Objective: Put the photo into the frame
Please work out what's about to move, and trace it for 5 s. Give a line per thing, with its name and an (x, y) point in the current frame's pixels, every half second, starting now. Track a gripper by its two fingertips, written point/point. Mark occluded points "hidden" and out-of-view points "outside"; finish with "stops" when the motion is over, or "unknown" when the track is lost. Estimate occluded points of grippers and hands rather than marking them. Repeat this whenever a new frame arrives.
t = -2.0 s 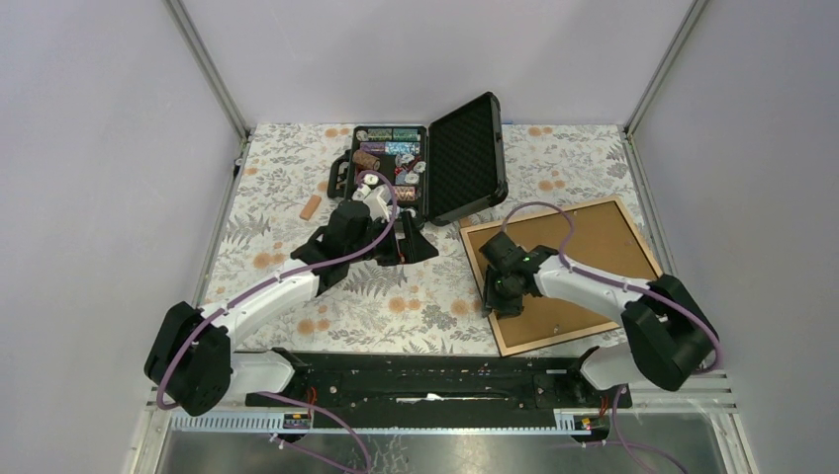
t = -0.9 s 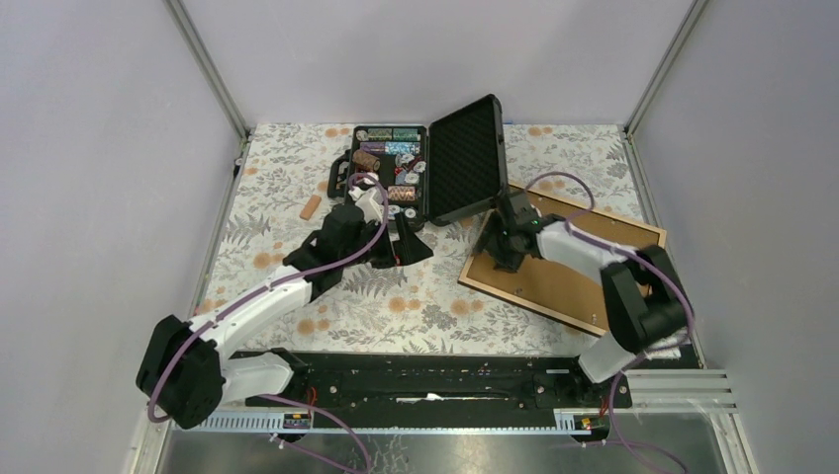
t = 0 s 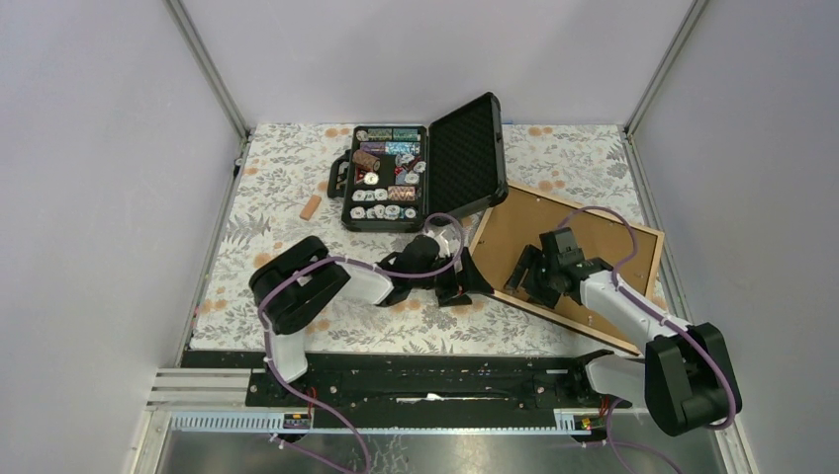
robot's left gripper: (472, 300)/(493, 289) (469, 285)/(488, 272) stops
robot's right gripper: (504, 287)/(526, 300) (495, 289)/(508, 294) (491, 272)/(500, 276) (493, 286)/(499, 290) (494, 278)/(504, 282) (496, 282)/(507, 286) (493, 284)/(504, 288) (490, 286)/(501, 291) (491, 279)/(505, 284) (486, 282)/(499, 287) (481, 285)/(494, 291)

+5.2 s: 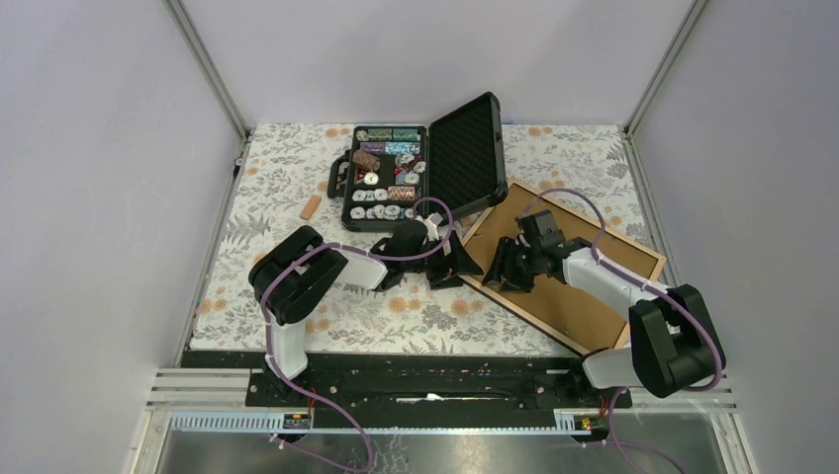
wooden picture frame: (564, 267) (570, 266) (581, 263) (577, 262) (568, 261) (551, 255) (542, 253) (551, 260) (560, 266) stops
robot's left gripper: (463, 282)/(482, 271) (460, 283)/(481, 273) (489, 274)/(513, 267) (462, 282)/(489, 280) (430, 256)/(456, 259) (420, 268)/(445, 270) (426, 278)/(451, 274) (467, 286)/(492, 280) (491, 273)/(512, 266) (462, 274)/(485, 268) (428, 280)/(455, 278)
robot's right gripper: (483, 282)/(499, 288) (497, 287)/(524, 294) (505, 286)/(530, 298) (506, 284)/(526, 292) (501, 271)/(513, 275) (491, 251)/(500, 257) (484, 251)/(505, 263) (498, 304)/(520, 310) (489, 326)/(503, 331) (492, 290)/(509, 295) (494, 290)/(503, 292)

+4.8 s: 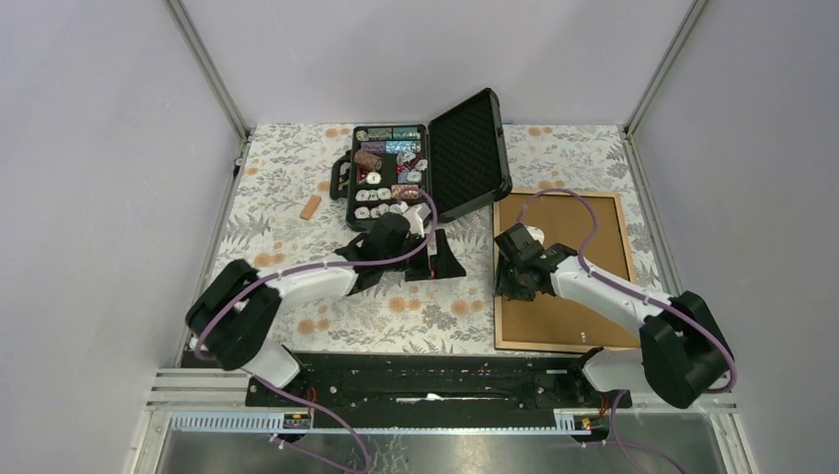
robot's left gripper: (439, 275)/(465, 272) (422, 290)/(449, 287) (434, 300)/(457, 295) (458, 311)/(473, 305) (471, 311)/(484, 307) (472, 312)/(483, 308) (474, 312)/(481, 309) (476, 311)/(480, 310) (477, 311)/(480, 310) (477, 311)/(481, 310) (459, 300)/(469, 299)
robot's right gripper: (496, 292)/(511, 295) (491, 278)/(491, 278) (483, 259)/(499, 265) (488, 272)/(495, 274) (491, 283)/(500, 285) (491, 281)/(502, 283) (490, 275)/(500, 278) (485, 279)/(494, 281) (484, 285)/(493, 288) (478, 280)/(487, 285) (489, 290)/(509, 294)

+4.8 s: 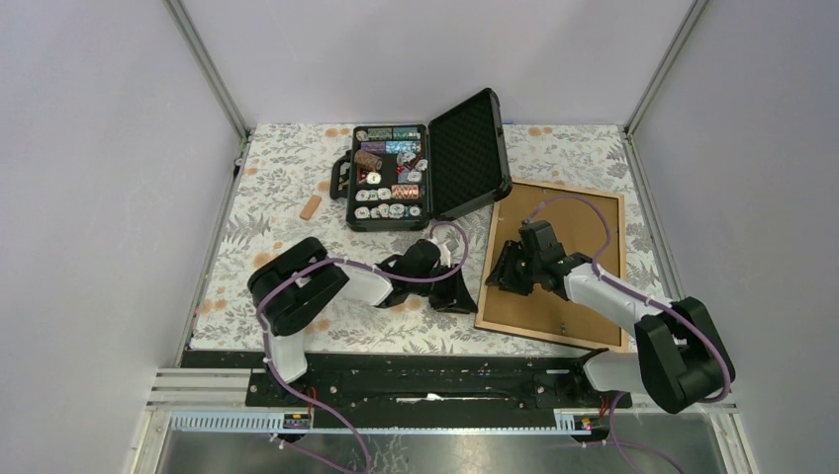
wooden picture frame: (552, 264) (552, 264) (553, 263) (560, 258) (565, 253) (564, 252) (563, 262) (558, 266) (558, 266) (561, 265) (568, 269)
robot's left gripper: (470, 310)/(477, 308) (427, 267)/(445, 265) (413, 261)/(434, 259) (411, 261)/(431, 258) (410, 264)/(431, 261) (412, 267)/(433, 263) (413, 267)/(433, 263) (412, 269)/(432, 265) (443, 294)/(463, 289) (473, 290)/(485, 285) (473, 272)/(484, 267)
robot's right gripper: (487, 281)/(499, 286) (471, 321)/(500, 318) (486, 331)/(512, 321) (492, 327)/(505, 321) (485, 309)/(501, 302) (480, 307)/(506, 298) (475, 284)/(484, 281) (440, 262)/(466, 259) (479, 296)/(508, 294) (491, 322)/(509, 322) (473, 300)/(495, 301)

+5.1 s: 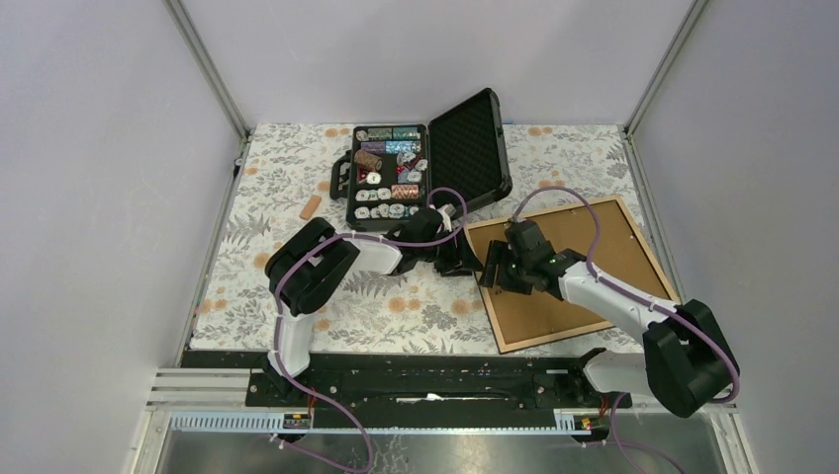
robot's left gripper: (471, 272)/(483, 267) (469, 271)/(480, 267) (469, 271)/(479, 267) (468, 272)/(478, 267) (466, 278)/(476, 273) (468, 280)/(477, 276) (468, 280)/(476, 276) (466, 279)/(473, 274) (461, 283)/(473, 279) (430, 250)/(455, 247) (415, 249)/(445, 249)
robot's right gripper: (479, 283)/(502, 287) (478, 278)/(495, 280) (477, 294)/(494, 296) (474, 292)/(489, 295) (474, 293)/(488, 296) (468, 288)/(480, 291) (466, 288)/(478, 289) (462, 286)/(474, 286) (466, 257)/(493, 254) (490, 271)/(526, 269) (474, 310)/(509, 305)

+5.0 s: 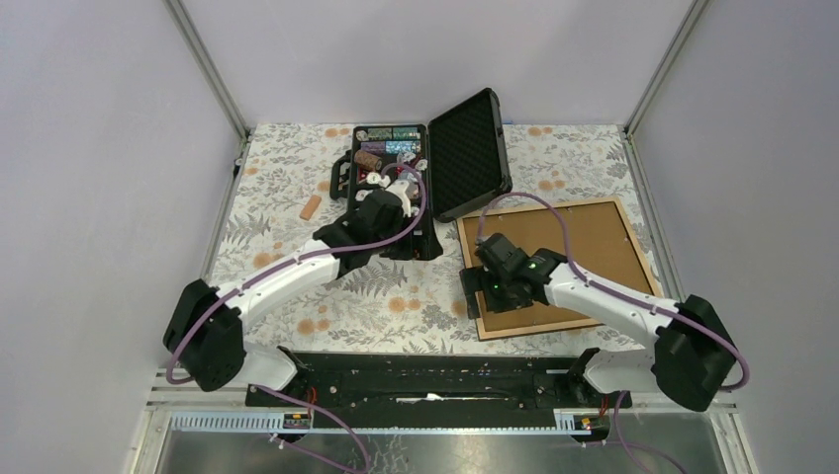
wooden picture frame: (558, 266) (558, 266) (558, 266) (562, 260) (571, 243) (570, 242) (570, 242) (572, 244) (571, 252) (569, 259) (571, 261)
robot's left gripper: (410, 248)/(441, 249) (364, 221)/(399, 222) (361, 223)/(396, 226) (360, 223)/(395, 226) (360, 224)/(395, 228) (363, 226)/(397, 230) (363, 230)/(397, 234) (363, 232)/(396, 235) (367, 236)/(400, 238) (373, 243)/(406, 242) (377, 239)/(409, 234)
robot's right gripper: (470, 314)/(505, 307) (461, 324)/(486, 308) (472, 331)/(491, 310) (481, 314)/(482, 314) (457, 267)/(485, 268) (481, 286)/(506, 260) (500, 301)/(509, 287) (492, 283)/(500, 276) (459, 252)/(493, 245) (497, 289)/(532, 283) (514, 282)/(519, 282)

